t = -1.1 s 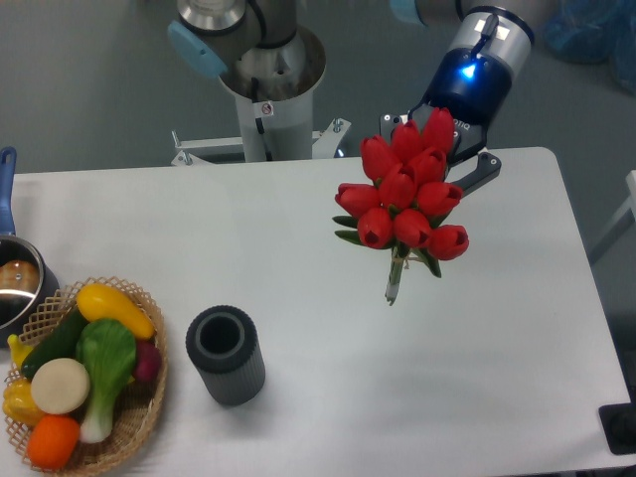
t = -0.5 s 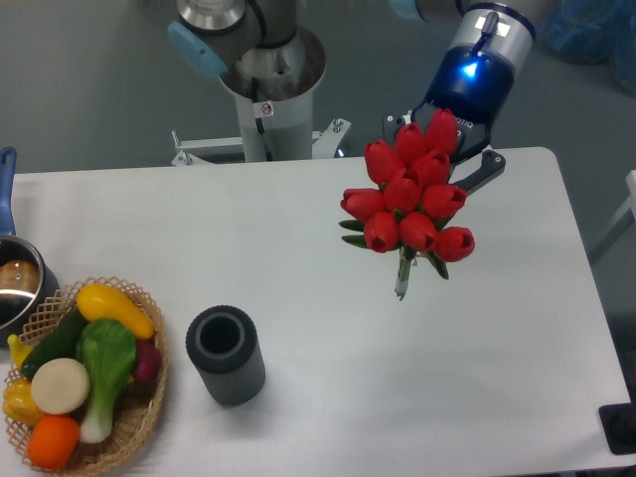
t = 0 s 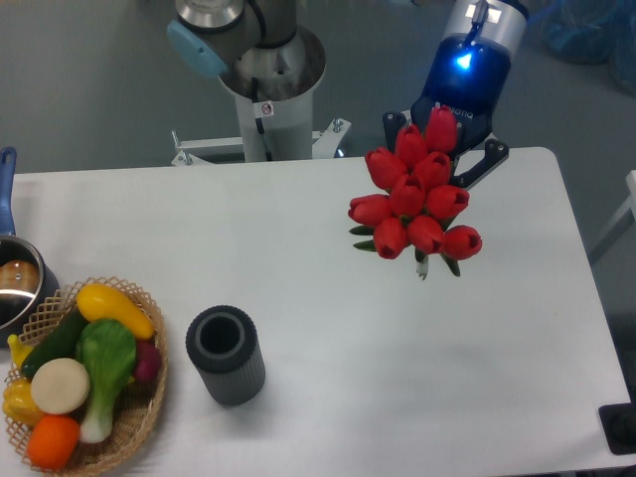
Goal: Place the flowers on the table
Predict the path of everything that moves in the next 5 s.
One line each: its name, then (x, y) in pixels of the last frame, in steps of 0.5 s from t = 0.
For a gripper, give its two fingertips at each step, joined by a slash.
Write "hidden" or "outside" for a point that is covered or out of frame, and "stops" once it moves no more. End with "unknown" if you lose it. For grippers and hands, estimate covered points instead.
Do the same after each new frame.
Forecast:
red tulip bouquet: (416, 197) (418, 215) (399, 248) (379, 273) (363, 289) (357, 302) (354, 312) (353, 322) (352, 329) stops
gripper: (427, 221)/(404, 213) (435, 223)/(411, 218) (418, 246)/(397, 242) (394, 264)/(377, 258) (375, 278)/(360, 270) (373, 289)/(358, 282) (369, 296)/(355, 288) (368, 304)/(354, 296) (384, 314)/(352, 295) (400, 316)/(352, 291) (421, 301)/(365, 284)

